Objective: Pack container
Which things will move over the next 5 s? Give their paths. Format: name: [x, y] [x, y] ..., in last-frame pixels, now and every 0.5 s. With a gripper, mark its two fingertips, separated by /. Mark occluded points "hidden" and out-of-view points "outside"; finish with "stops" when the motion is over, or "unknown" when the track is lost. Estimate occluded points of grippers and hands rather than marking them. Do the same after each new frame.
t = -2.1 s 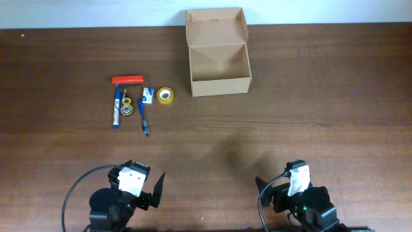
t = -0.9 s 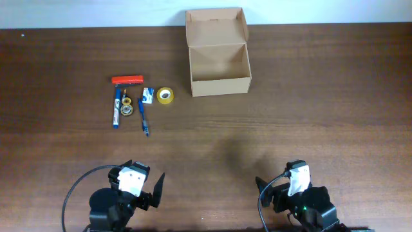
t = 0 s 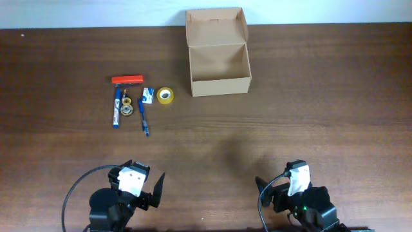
open cardboard box: [218, 53] [218, 53] [218, 53] [218, 53] [218, 53] [214, 60] [208, 83] [208, 97] [208, 110] [214, 101] [217, 104]
robot's right gripper: [257, 179]/[284, 171] [247, 177]/[270, 165] [241, 167]/[265, 159] [227, 108]/[256, 100] [233, 63]/[260, 55] [242, 72]/[242, 72] [250, 87]/[250, 86] [244, 113]/[244, 113] [241, 124]/[242, 124] [247, 117]/[247, 117] [233, 119]/[265, 119]

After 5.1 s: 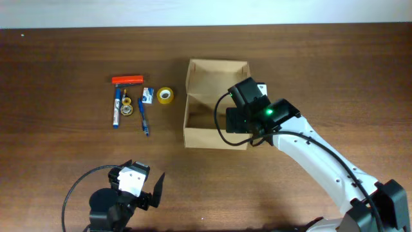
robot's left gripper: [133, 163]/[163, 175] [133, 163]/[163, 175] [133, 163]/[163, 175] [133, 163]/[163, 175] [133, 163]/[163, 175] [133, 163]/[163, 175] [133, 163]/[163, 175] [133, 163]/[163, 175] [133, 163]/[163, 175] [133, 163]/[163, 175] [136, 155]/[167, 168]
robot's right gripper: [234, 120]/[265, 120] [231, 128]/[262, 127] [231, 140]/[262, 135] [247, 158]/[278, 142] [266, 187]/[296, 168] [275, 201]/[304, 182] [279, 210]/[309, 191] stops

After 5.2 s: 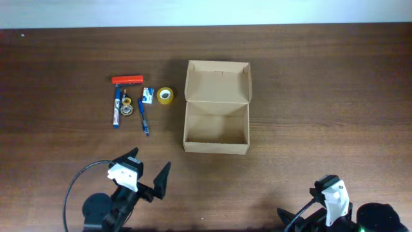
red stapler: [127, 81] [127, 81] [127, 81] [127, 81] [127, 81] [127, 81] [127, 81] [128, 81] [128, 80] [129, 79] [143, 73]
robot's left gripper: [139, 150]/[169, 164] [133, 148]/[163, 153] [119, 99]/[152, 100] [108, 72]/[139, 70] [124, 69]/[151, 66] [123, 75]/[144, 55] [130, 84]/[146, 62] [128, 89]/[142, 66] [130, 87]/[143, 64] [133, 83]/[140, 70] [136, 85]/[138, 81]

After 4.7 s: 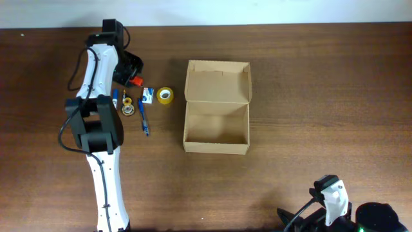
red stapler: [129, 79] [153, 68] [177, 58] [192, 63] [193, 89] [191, 115] [203, 122] [207, 126] [206, 131] [205, 135] [205, 139]
robot's left gripper: [134, 85]/[140, 74] [135, 86]/[138, 82] [160, 57]/[165, 56] [201, 63]/[206, 65] [190, 92]/[195, 95] [189, 113]/[192, 118] [202, 121]/[203, 126] [202, 127]/[203, 132] [202, 132]/[202, 137] [202, 130]/[202, 142] [201, 89]/[206, 101]

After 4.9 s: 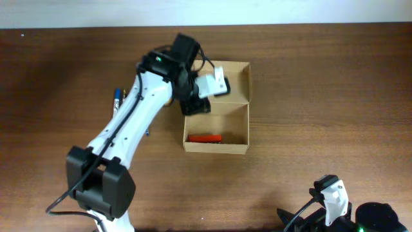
small blue and white staple box: hidden hidden hidden [148, 95] hidden hidden hidden hidden hidden [220, 121] hidden
robot's left gripper: [205, 98]/[209, 111] [154, 75]/[165, 81] [134, 78]/[146, 81] [137, 88]/[148, 91] [144, 96]/[154, 98] [144, 95]/[156, 97] [150, 96]/[157, 98] [149, 97]/[155, 98] [154, 69]/[160, 72] [215, 96]/[220, 100] [232, 120]/[238, 122]

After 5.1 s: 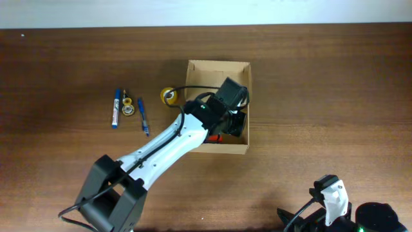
robot's left gripper: [233, 122]/[239, 123] [237, 131]/[244, 132] [234, 131]/[247, 133] [218, 98]/[233, 100] [146, 83]/[162, 82] [108, 83]/[127, 81] [116, 100]/[139, 99] [115, 105]/[136, 103] [122, 108]/[141, 106] [124, 110]/[142, 108] [126, 109]/[144, 107]

